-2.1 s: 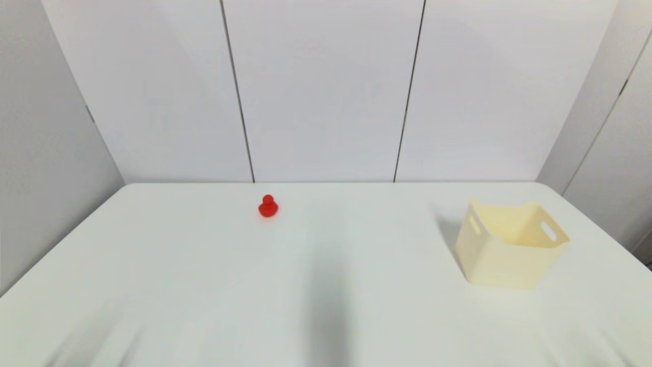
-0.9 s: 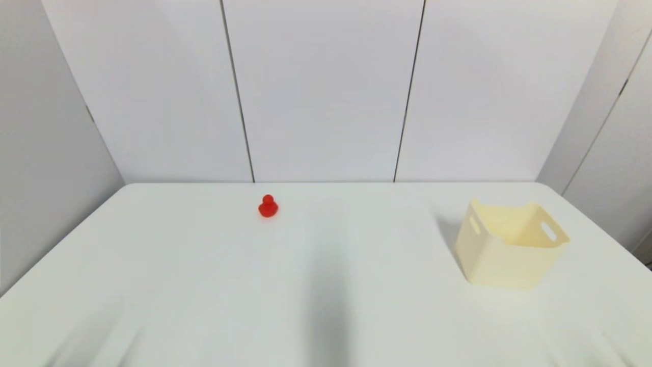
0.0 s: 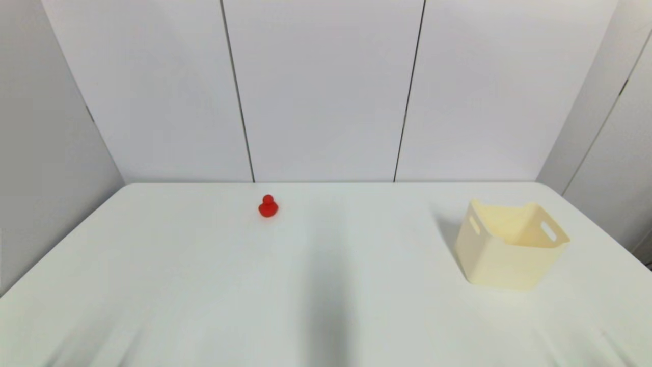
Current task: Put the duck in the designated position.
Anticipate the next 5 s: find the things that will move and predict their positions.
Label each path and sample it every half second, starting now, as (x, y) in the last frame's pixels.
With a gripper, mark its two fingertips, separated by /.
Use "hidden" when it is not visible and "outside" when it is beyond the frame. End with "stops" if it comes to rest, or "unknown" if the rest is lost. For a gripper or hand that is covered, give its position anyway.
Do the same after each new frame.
robot's left gripper: outside outside outside outside outside outside outside outside outside/(42, 285) (104, 195)/(164, 207) (191, 187)/(236, 195)

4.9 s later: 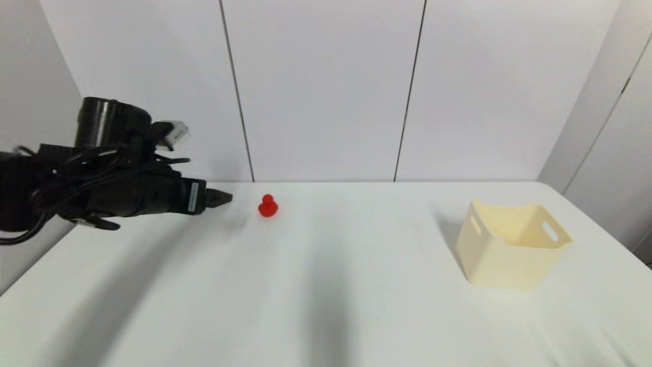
robot's left gripper: (184, 189)/(230, 197) (238, 194)/(260, 196) (258, 199)/(259, 199) (259, 198)/(267, 200) (251, 193)/(278, 197) (242, 194)/(277, 199) (245, 199)/(282, 201) stops

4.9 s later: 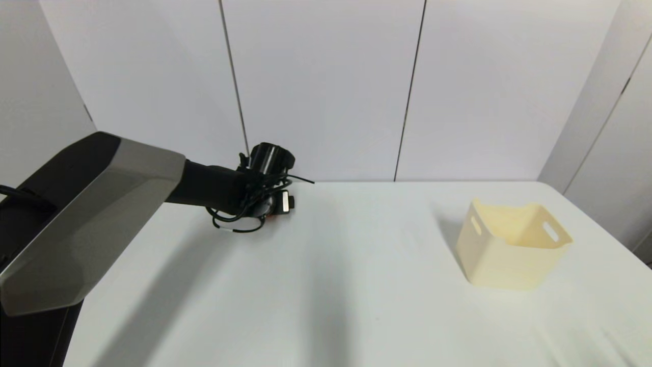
red rubber duck: (268, 206) (269, 206) (270, 206) (275, 202) (303, 197) (364, 207) (385, 219) (389, 212) (404, 202) (419, 200) (439, 208)
robot's left gripper: (245, 204)/(284, 203) (246, 203)/(284, 202) (257, 204)/(274, 204) (260, 202)/(274, 202) (294, 187)/(307, 189) (360, 194)/(366, 196) (381, 209)/(388, 212) (386, 204)/(392, 207) (398, 188)/(404, 191) (419, 190)/(426, 194) (436, 198)/(443, 202)

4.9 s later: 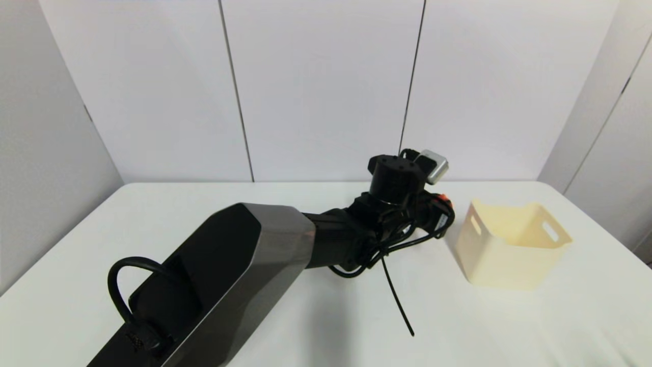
red rubber duck: (437, 207) (452, 215) (450, 216) (439, 209) (438, 206) (439, 203) (444, 209) (448, 215) stops
robot's left gripper: (434, 197)/(440, 201) (445, 204)/(452, 208) (442, 206)/(449, 210) (432, 199)/(438, 203) (432, 195)/(438, 198) (433, 193)/(439, 197) (439, 200)/(445, 204) (442, 206)/(448, 209) stops

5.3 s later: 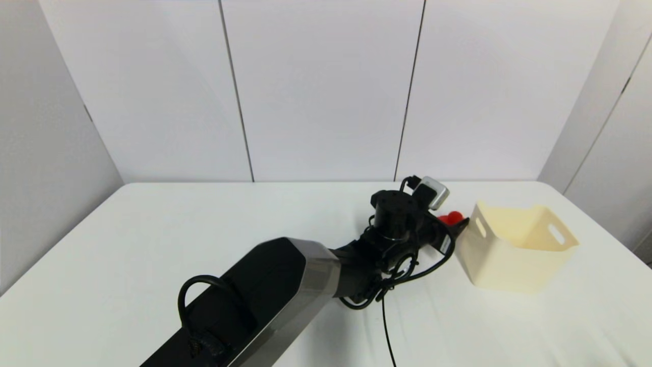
robot's left gripper: (433, 201)/(458, 217) (404, 178)/(437, 197) (347, 123)/(380, 141) (289, 115)/(327, 135) (173, 166)/(219, 187) (59, 215)/(124, 237) outside/(64, 292) outside/(60, 360) outside outside outside

